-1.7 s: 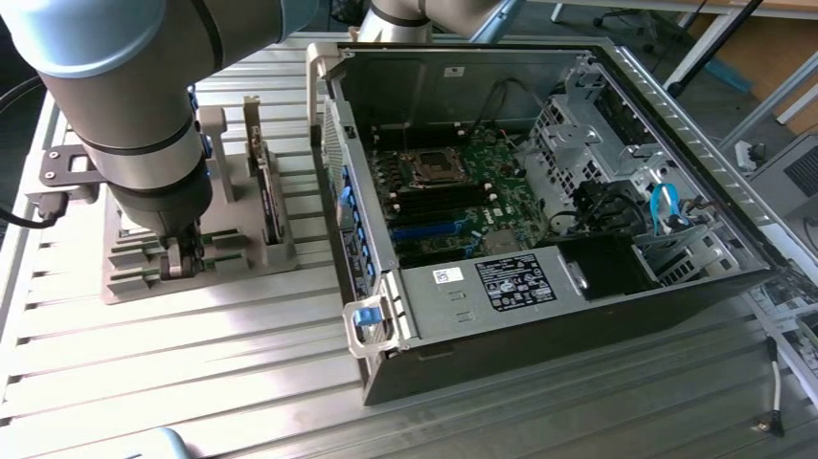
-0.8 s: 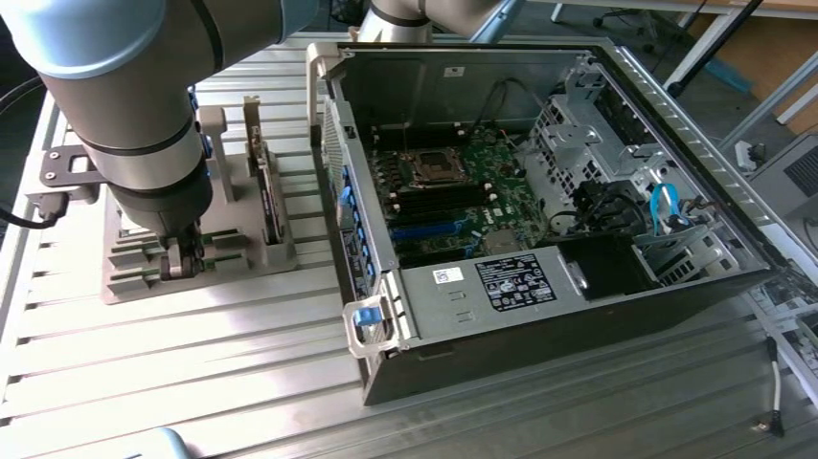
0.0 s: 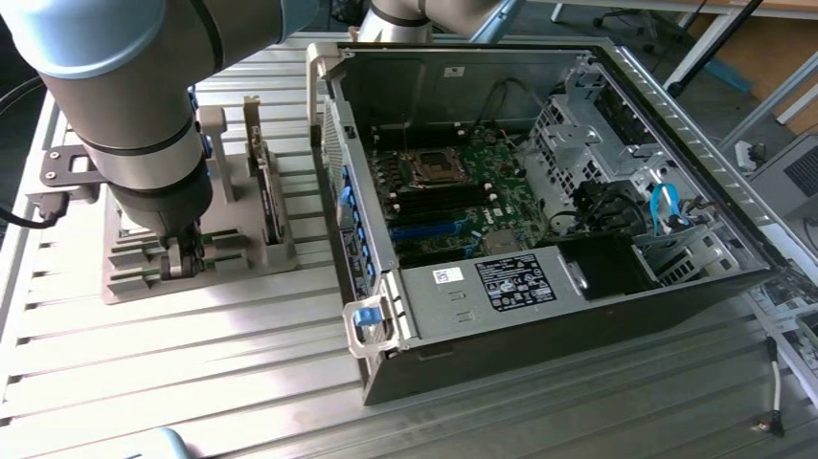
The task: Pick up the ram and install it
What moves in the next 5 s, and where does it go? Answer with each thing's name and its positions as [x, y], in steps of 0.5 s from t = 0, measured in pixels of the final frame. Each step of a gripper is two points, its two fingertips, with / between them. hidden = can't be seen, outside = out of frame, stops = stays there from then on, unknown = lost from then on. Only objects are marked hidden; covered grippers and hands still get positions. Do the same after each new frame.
green RAM stick: [178, 269] [178, 269] [178, 269] [177, 268] [177, 267] [176, 266] [174, 262] [172, 258] [170, 253] [168, 248] [165, 244]
gripper: [192, 261]/[192, 269] [192, 264]/[192, 265] [192, 264]/[192, 265] [192, 263]/[192, 264] [191, 261]/[191, 262] [190, 258]/[190, 260] [188, 254]/[188, 256] [187, 250]/[187, 252] [185, 246]/[185, 248] [183, 242]/[183, 244] [181, 237]/[181, 239]

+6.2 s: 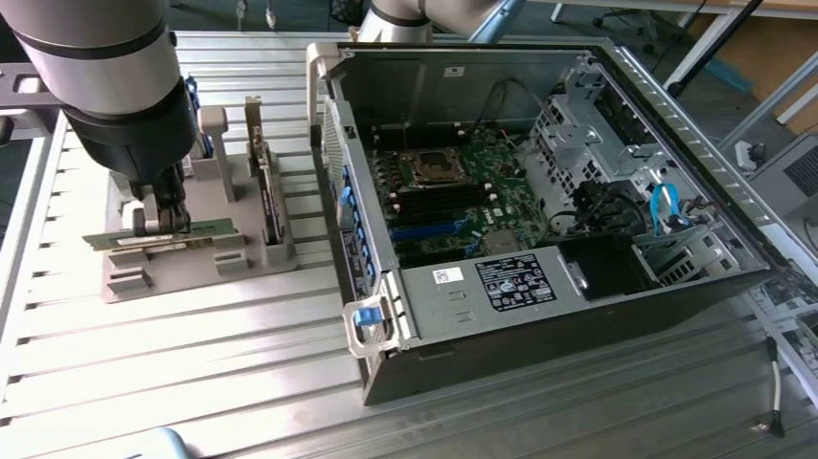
green RAM stick: [159, 233] [156, 228] [153, 223] [150, 218] [147, 212] [145, 207] [142, 201] [138, 195] [135, 189] [132, 183] [130, 177]
gripper: [177, 225]/[177, 227] [175, 219]/[175, 221] [172, 213]/[172, 215] [170, 207]/[170, 209] [168, 201]/[168, 203] [166, 195]/[166, 197] [164, 189]/[164, 191] [162, 183]/[162, 185] [160, 176]/[160, 178] [158, 169]/[158, 171] [156, 163]/[156, 165]

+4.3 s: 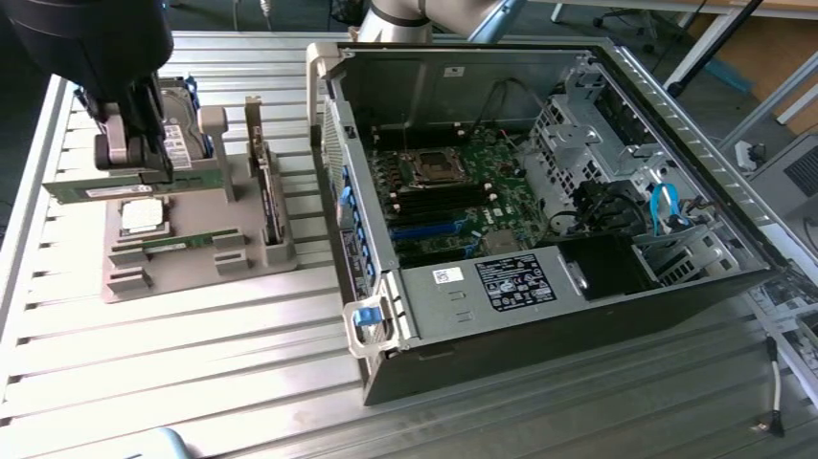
green RAM stick: [133, 185] [131, 179] [129, 176] [128, 173] [126, 171] [125, 169] [127, 167] [134, 167] [146, 166] [159, 165] [173, 164]
gripper: [159, 171]/[159, 173] [157, 165]/[156, 167] [155, 161]/[155, 163] [155, 161]/[155, 163] [153, 157]/[153, 159] [152, 153]/[152, 155] [153, 153]/[153, 155] [161, 153]/[161, 155] [175, 152]/[175, 154] [189, 151]/[189, 153] [202, 150]/[203, 152]

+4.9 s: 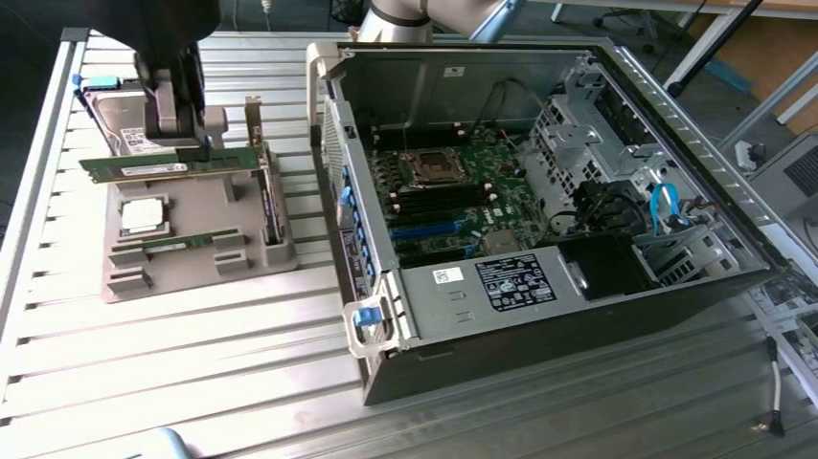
green RAM stick: [170, 164] [184, 163] [200, 162] [217, 161] [230, 160] [251, 159] [272, 157] [286, 156] [301, 155] [316, 154] [328, 153]
gripper: [200, 150]/[200, 152] [214, 149]/[214, 151] [229, 149]/[229, 150] [244, 148]/[244, 149] [259, 147]/[259, 149] [276, 146]/[277, 147] [298, 144]/[298, 146] [312, 143]/[312, 145] [326, 142]/[326, 144] [340, 142]/[340, 143] [353, 141]/[354, 142]

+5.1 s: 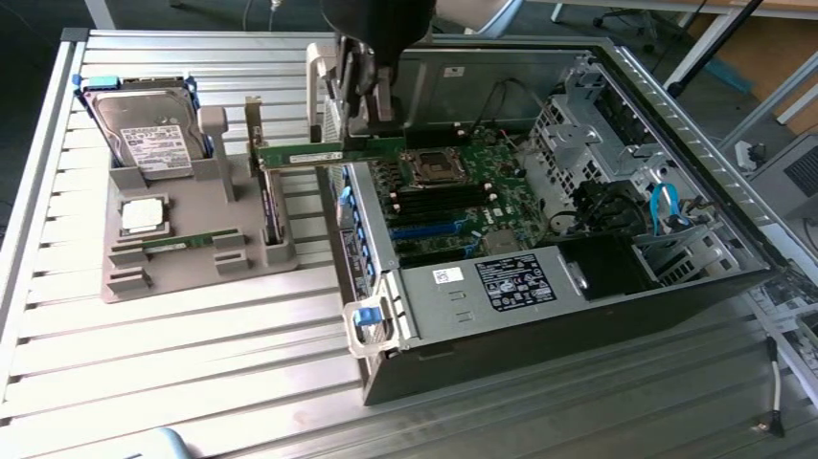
green RAM stick: [331, 153] [346, 152] [362, 150] [375, 149] [388, 148] [402, 147] [415, 146] [426, 145] [438, 144] [450, 143] [463, 142]
gripper: [356, 141]/[356, 142] [369, 140]/[370, 141] [383, 139]/[384, 140] [396, 138]/[397, 140] [410, 137]/[410, 139] [423, 136]/[424, 138] [436, 135]/[436, 137] [448, 135]/[449, 136] [460, 134]/[460, 135] [470, 133]/[471, 135] [480, 133]/[481, 134]

